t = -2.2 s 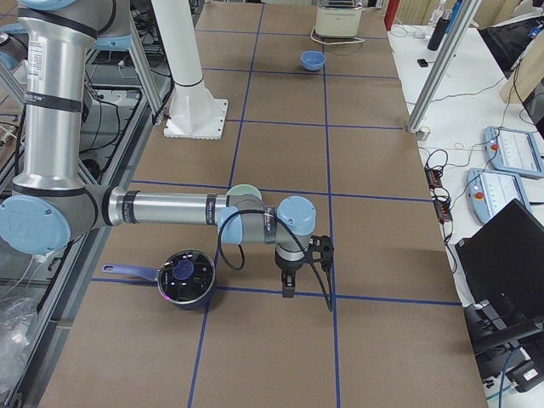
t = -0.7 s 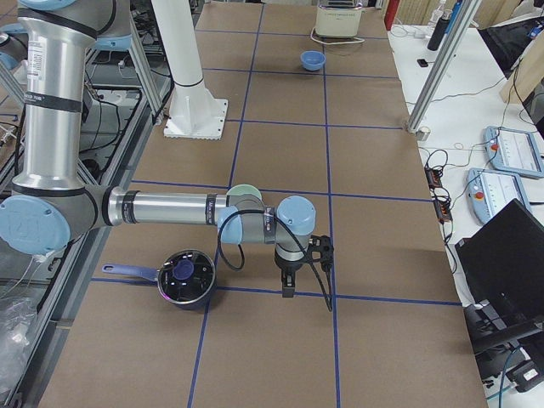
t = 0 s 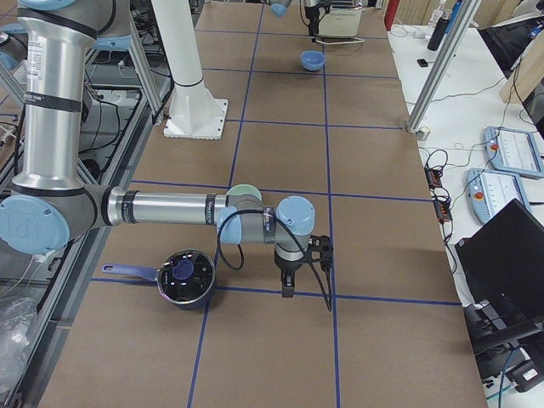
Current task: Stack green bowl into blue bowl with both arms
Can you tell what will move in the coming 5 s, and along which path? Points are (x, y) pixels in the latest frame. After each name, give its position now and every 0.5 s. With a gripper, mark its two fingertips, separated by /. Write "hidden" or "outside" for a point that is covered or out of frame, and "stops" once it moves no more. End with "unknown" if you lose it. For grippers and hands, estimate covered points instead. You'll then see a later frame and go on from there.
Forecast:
blue bowl: (313, 60) (313, 60) (313, 64) (313, 70) (314, 75) (308, 91) (300, 109) (297, 116) stops
robot's left gripper: (313, 35)/(310, 42) (314, 49)/(312, 55) (313, 57)/(313, 57) (314, 57)/(313, 57) (314, 63)/(314, 64) (303, 90)/(303, 90) (297, 106)/(297, 107) (296, 106)/(295, 109) (309, 69)/(305, 79) (324, 27)/(318, 35) outside
robot's right gripper: (286, 263)/(286, 292) (286, 263)/(286, 292) (287, 263)/(288, 292) (288, 262)/(290, 290) (300, 252)/(307, 280) (305, 247)/(311, 275) (309, 237)/(312, 265) (309, 233)/(312, 260) (302, 203)/(303, 229) (278, 186)/(277, 210) (261, 187)/(261, 209)

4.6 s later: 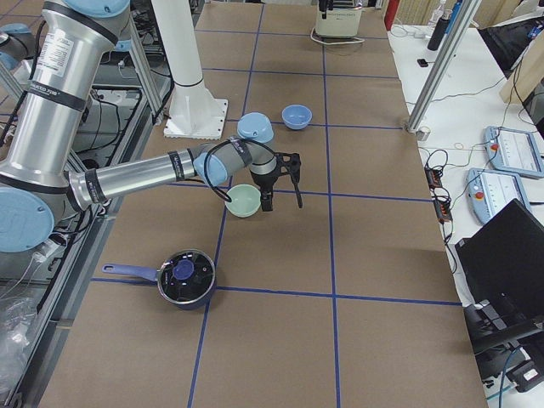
green bowl: (243, 201) (243, 201) (243, 201) (244, 200) (246, 199) (254, 189) (277, 153) (301, 117) (301, 109) stops
robot's left gripper: (326, 15)/(320, 23) outside outside outside outside outside outside stops
robot's right gripper: (272, 186)/(271, 209) (259, 187)/(259, 209) (255, 198)/(256, 216) (252, 207)/(253, 222) (249, 211)/(249, 215) (256, 205)/(256, 206) (283, 173)/(283, 174) (300, 119)/(299, 120) (298, 110)/(297, 111) (294, 118)/(294, 119) (293, 122)/(293, 122)

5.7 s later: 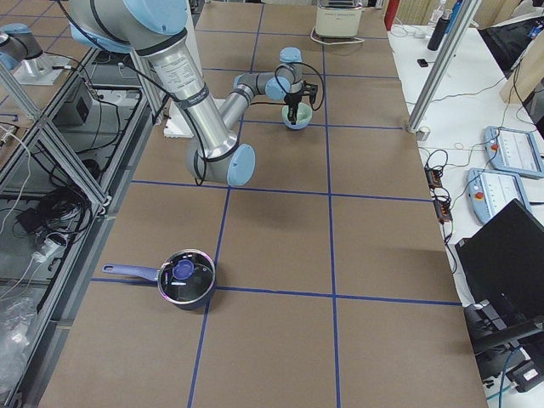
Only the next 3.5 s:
robot's right gripper: (294, 122)/(293, 124) (317, 112)/(314, 126) (349, 142)/(350, 160) (332, 212)/(333, 235) (299, 253)/(299, 281) (291, 262)/(292, 291) stops

